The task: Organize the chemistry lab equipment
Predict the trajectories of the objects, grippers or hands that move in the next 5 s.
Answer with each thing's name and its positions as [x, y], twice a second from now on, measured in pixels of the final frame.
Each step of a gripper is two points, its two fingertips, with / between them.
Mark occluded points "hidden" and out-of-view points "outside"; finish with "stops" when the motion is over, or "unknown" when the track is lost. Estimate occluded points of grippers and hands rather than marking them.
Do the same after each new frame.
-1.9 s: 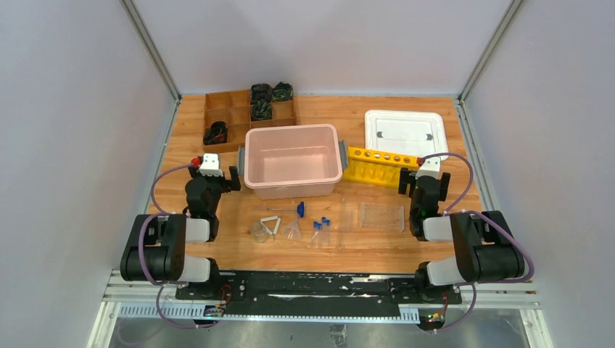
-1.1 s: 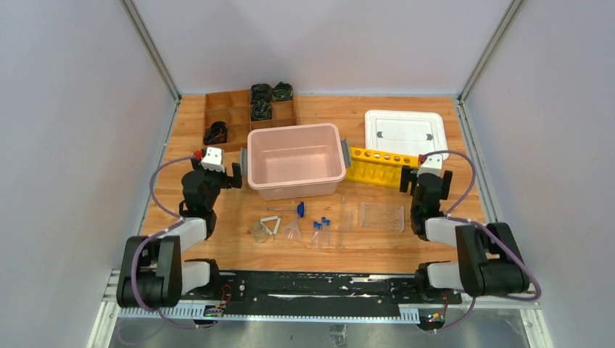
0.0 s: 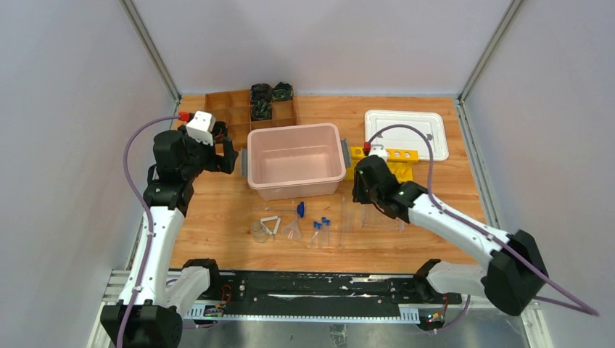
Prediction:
long glass test tube: [342, 222] [342, 222] [341, 223] [338, 225] [331, 228] [313, 193] [276, 157] [260, 143] [259, 148] [261, 156] hidden
robot's left gripper: [210, 144]/[238, 151] [208, 144]/[236, 149] [208, 143]/[237, 148] [211, 144]/[239, 150] [216, 142]/[243, 151] [219, 135]/[245, 147] [236, 134]/[255, 143] [250, 142]/[260, 147] [265, 153]/[267, 154] [266, 163]/[268, 166] [267, 164]/[270, 169]
robot's right gripper: [354, 191]/[362, 191] [341, 197]/[348, 197] [334, 204]/[342, 203] [332, 206]/[336, 206] [324, 203]/[329, 202] [311, 173]/[316, 172] [266, 128]/[272, 127] [251, 121]/[257, 120] [248, 124]/[253, 123] [256, 130]/[271, 126] [254, 147]/[258, 146]

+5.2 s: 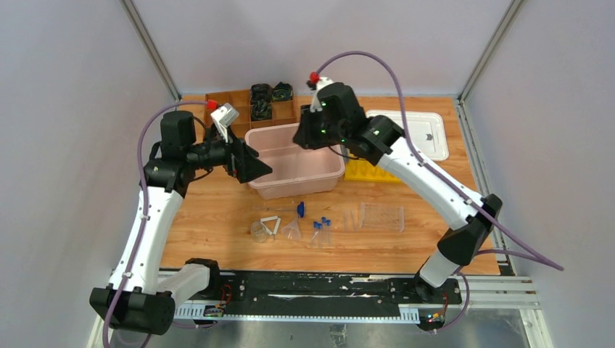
robot's left gripper: [259, 154]/[272, 168] [247, 157]/[266, 167] [244, 158]/[264, 170] [245, 159]/[264, 171] [245, 158]/[263, 172] [245, 158]/[263, 172] [243, 159]/[263, 170] [242, 157]/[262, 168] [239, 155]/[260, 166] stops
robot's right gripper: [296, 138]/[300, 137] [400, 130]/[406, 131] [396, 124]/[401, 125] [393, 127]/[398, 128] [394, 134]/[399, 135] [392, 139]/[396, 140] [390, 143]/[394, 144] [386, 139]/[405, 142] [367, 155]/[375, 156] [347, 207]/[350, 207] [342, 216]/[349, 216]

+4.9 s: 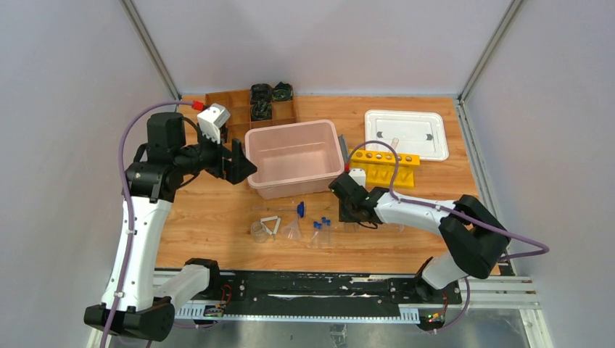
small clear test tube: [345, 220] [345, 220] [344, 220] [306, 187] [283, 180] [279, 180] [275, 179] [272, 183] [268, 188] [280, 180] [343, 166]
robot's left gripper: [234, 155]/[257, 167] [234, 155]/[256, 172] [239, 159]/[259, 177] [259, 170]/[272, 186] [272, 180]/[282, 193] [278, 180]/[283, 186] [281, 184]/[283, 186] [278, 193]/[279, 196] [275, 195]/[276, 198] [266, 181]/[277, 203] [253, 177]/[272, 193]
robot's right gripper: [343, 216]/[349, 216] [340, 213]/[342, 213] [344, 207]/[344, 207] [307, 172]/[307, 172] [276, 166]/[276, 166] [272, 163]/[272, 163] [273, 165]/[277, 164] [270, 171]/[285, 167] [263, 178]/[273, 175] [277, 172]/[279, 172] [346, 153]/[348, 153]

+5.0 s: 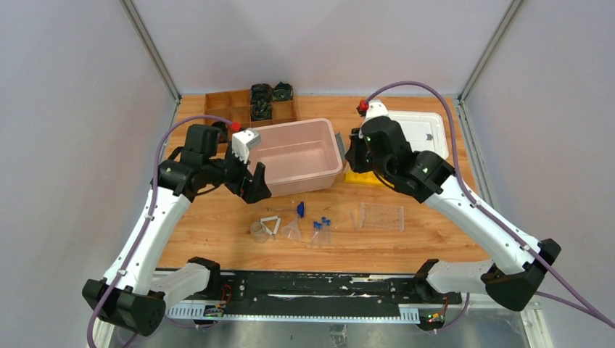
robot's left gripper: [253, 177]/[271, 193] [246, 178]/[267, 193] [242, 179]/[264, 195] stops
robot's right gripper: [348, 154]/[351, 154] [367, 158]/[369, 158] [372, 156]/[375, 155] [372, 157]/[374, 157] [371, 158]/[373, 158] [371, 156]/[373, 156] [369, 158]/[371, 159] [368, 163]/[370, 163] [367, 166]/[369, 167] [365, 164]/[371, 165] [357, 174]/[367, 174]

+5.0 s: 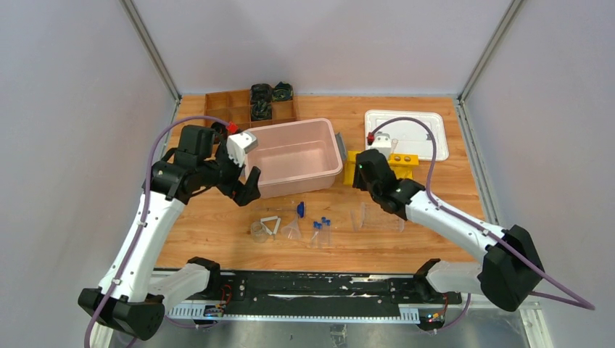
small clear test tube: [352, 219] [352, 219] [350, 219] [347, 217] [316, 187] [278, 176] [272, 174] [270, 175] [268, 183] [275, 188] [297, 181]
robot's left gripper: [240, 175]/[261, 194] [238, 175]/[259, 195] [237, 176]/[258, 195] [235, 173]/[256, 193] [242, 171]/[262, 190] [260, 174]/[274, 192] [272, 175]/[279, 184] [277, 179]/[279, 181] [273, 195]/[274, 199] [270, 196]/[272, 204] [257, 181]/[272, 200]
robot's right gripper: [357, 174]/[367, 174] [345, 211]/[353, 210] [348, 216]/[354, 216] [348, 213]/[348, 213] [317, 170]/[317, 170] [274, 166]/[274, 166] [270, 160]/[270, 160] [264, 160]/[276, 158] [266, 170]/[279, 166] [265, 185]/[266, 184] [316, 170]/[318, 170]

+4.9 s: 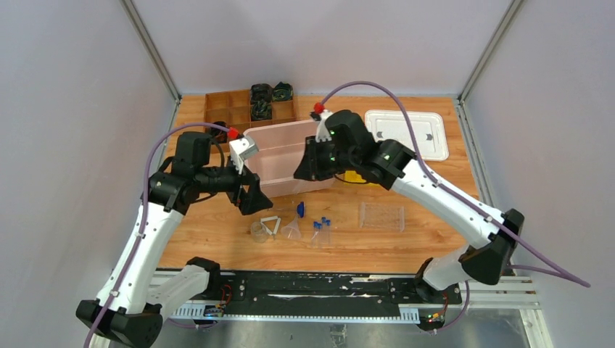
robot's left gripper: [260, 182]/[273, 203] [247, 181]/[267, 196] stops
robot's right gripper: [296, 175]/[298, 175] [385, 166]/[388, 166] [404, 162]/[406, 163] [403, 161]/[405, 161] [402, 160]/[404, 160] [400, 164]/[402, 164] [398, 169]/[400, 170] [405, 161]/[407, 161] stops

